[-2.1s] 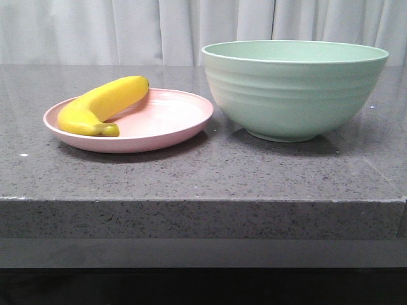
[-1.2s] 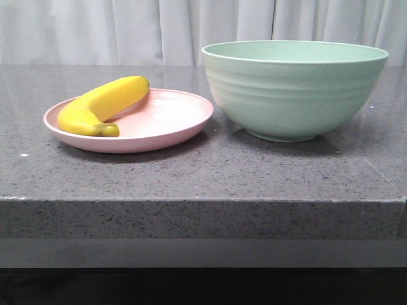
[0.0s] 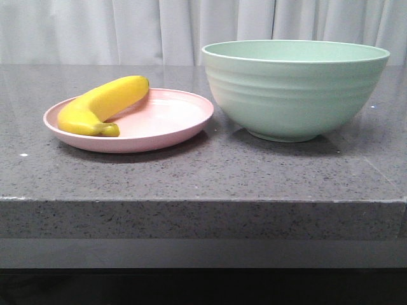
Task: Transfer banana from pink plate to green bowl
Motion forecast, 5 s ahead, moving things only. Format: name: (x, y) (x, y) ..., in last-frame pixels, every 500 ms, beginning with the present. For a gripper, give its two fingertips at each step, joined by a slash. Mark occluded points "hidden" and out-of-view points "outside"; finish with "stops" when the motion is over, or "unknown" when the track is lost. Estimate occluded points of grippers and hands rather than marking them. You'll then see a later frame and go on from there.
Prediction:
yellow banana: (102, 104) (102, 104) (102, 104) (102, 104) (102, 104) (105, 103) (113, 90) (123, 36) (147, 4) (159, 5) (160, 6)
left gripper: outside outside outside outside (65, 111)/(121, 118) (67, 113)/(123, 123) (76, 98)/(123, 107) (81, 57)/(127, 62) outside outside outside

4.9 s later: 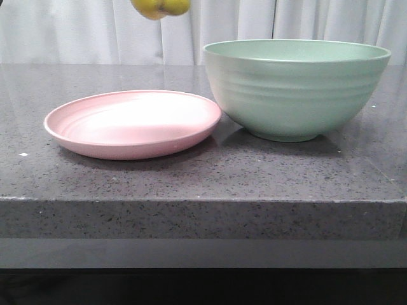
yellow banana: (159, 5) (164, 9) (225, 9) (291, 15) (276, 53) (271, 68) stops

